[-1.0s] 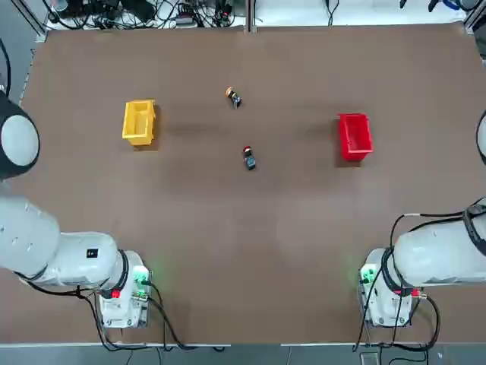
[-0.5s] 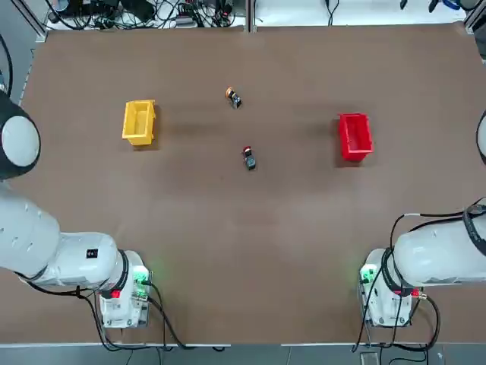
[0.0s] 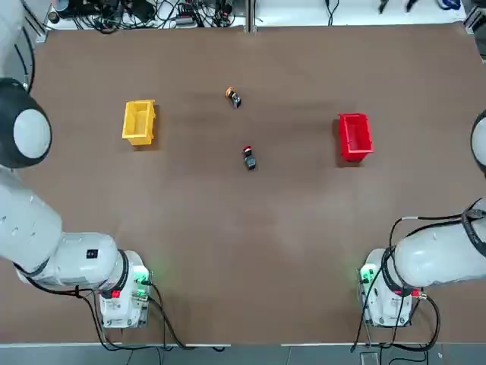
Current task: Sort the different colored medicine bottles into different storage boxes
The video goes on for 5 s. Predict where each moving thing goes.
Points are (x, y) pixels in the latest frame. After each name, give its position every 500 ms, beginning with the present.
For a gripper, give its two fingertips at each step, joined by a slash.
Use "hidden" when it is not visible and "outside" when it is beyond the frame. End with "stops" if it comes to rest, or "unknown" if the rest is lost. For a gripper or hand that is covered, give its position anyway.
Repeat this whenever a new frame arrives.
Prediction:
small bottle with yellow-orange cap: (234, 97) (234, 97) (234, 97) (234, 97) (234, 97) (234, 98) (234, 98) (234, 99) (222, 86) (208, 69) (188, 55)
small bottle with red cap: (249, 158) (249, 158) (249, 158) (249, 158) hidden hidden hidden hidden hidden hidden (359, 90)
left gripper: outside (137, 27)/(162, 19) (166, 54)/(189, 43) (192, 79)/(213, 65) (205, 92)/(225, 80) (215, 101)/(233, 91) (222, 103)/(235, 96) (228, 105)/(237, 101) (218, 92)/(227, 89) (205, 75)/(213, 72) (185, 61)/(194, 58)
right gripper: (380, 13)/(408, 11) (320, 49)/(342, 39) (276, 98)/(294, 94) (241, 140)/(257, 140) (242, 153)/(257, 151) (243, 161)/(257, 158) (244, 161)/(256, 158) (245, 161)/(255, 157) (279, 138)/(288, 136) (321, 111)/(330, 110) (356, 94)/(364, 93)

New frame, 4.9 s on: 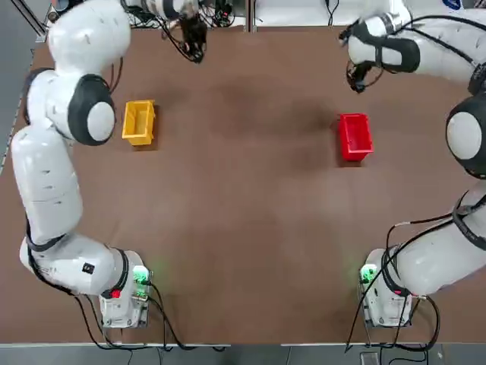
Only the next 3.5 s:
small bottle with yellow-orange cap: (197, 56) (155, 53) (143, 92) (138, 113) (142, 125) stops
small bottle with red cap: (358, 85) (364, 109) (362, 121) (355, 135) stops
left gripper: (194, 61)/(202, 59) (151, 59)/(160, 57) (139, 97)/(148, 95) (134, 118)/(143, 115) (128, 119)/(143, 114) (113, 95)/(137, 88) (84, 44)/(111, 39) (61, 18)/(90, 15)
right gripper: (355, 89)/(363, 88) (360, 113)/(368, 112) (358, 123)/(366, 122) (353, 123)/(364, 122) (371, 71)/(392, 66) (391, 27)/(417, 24) (402, 7)/(432, 10) (403, 6)/(433, 11)

